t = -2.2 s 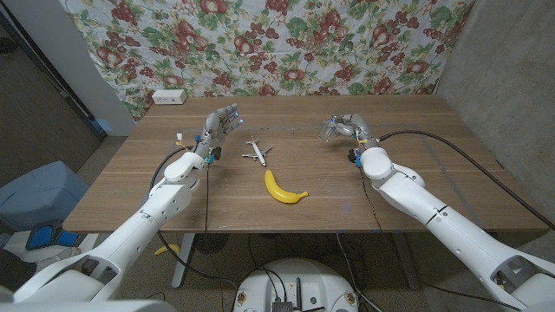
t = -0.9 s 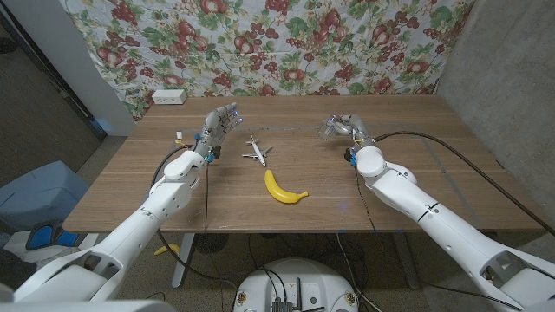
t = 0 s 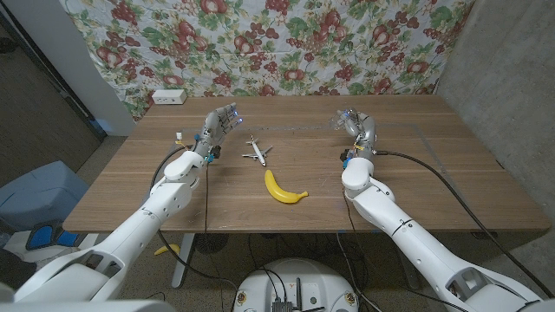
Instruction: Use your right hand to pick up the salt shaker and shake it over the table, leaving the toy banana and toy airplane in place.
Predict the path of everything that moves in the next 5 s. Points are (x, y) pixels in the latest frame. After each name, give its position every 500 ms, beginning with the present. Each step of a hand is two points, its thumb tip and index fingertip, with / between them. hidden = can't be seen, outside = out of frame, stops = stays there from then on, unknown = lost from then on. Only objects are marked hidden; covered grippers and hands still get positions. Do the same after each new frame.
clear glass salt shaker: (340, 120) (334, 122) (325, 128) (323, 131) (324, 129) (334, 120) (342, 116) (342, 116) (340, 116) (334, 118) (327, 121)
right robot hand: (342, 119)/(339, 113) (335, 119)/(334, 113) (326, 122)/(326, 118) (323, 125)/(323, 120) (325, 123)/(326, 118) (337, 118)/(336, 111) (347, 116)/(344, 107) (348, 117)/(345, 107) (344, 118)/(341, 108) (336, 120)/(333, 111) (329, 122)/(326, 114)

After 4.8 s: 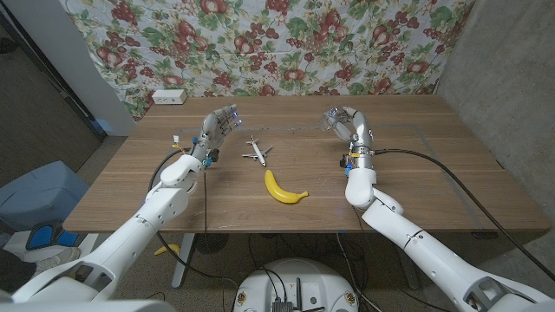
clear glass salt shaker: (330, 120) (323, 124) (316, 127) (312, 131) (309, 134) (305, 138) (305, 141) (306, 144) stops
right robot hand: (332, 120)/(329, 113) (324, 124)/(321, 116) (317, 127)/(315, 120) (312, 131)/(311, 124) (308, 135)/(307, 128) (304, 139)/(304, 132) (304, 142)/(305, 135) (303, 143)/(305, 136) stops

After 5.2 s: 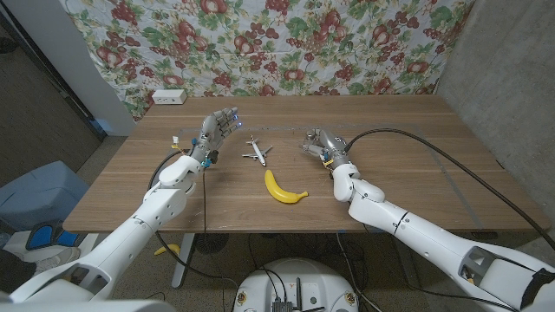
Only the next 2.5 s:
right robot hand: (303, 146)/(307, 137) (297, 141)/(309, 135) (303, 131)/(313, 128) (311, 121)/(318, 120) (321, 114)/(328, 112) (330, 107)/(336, 107)

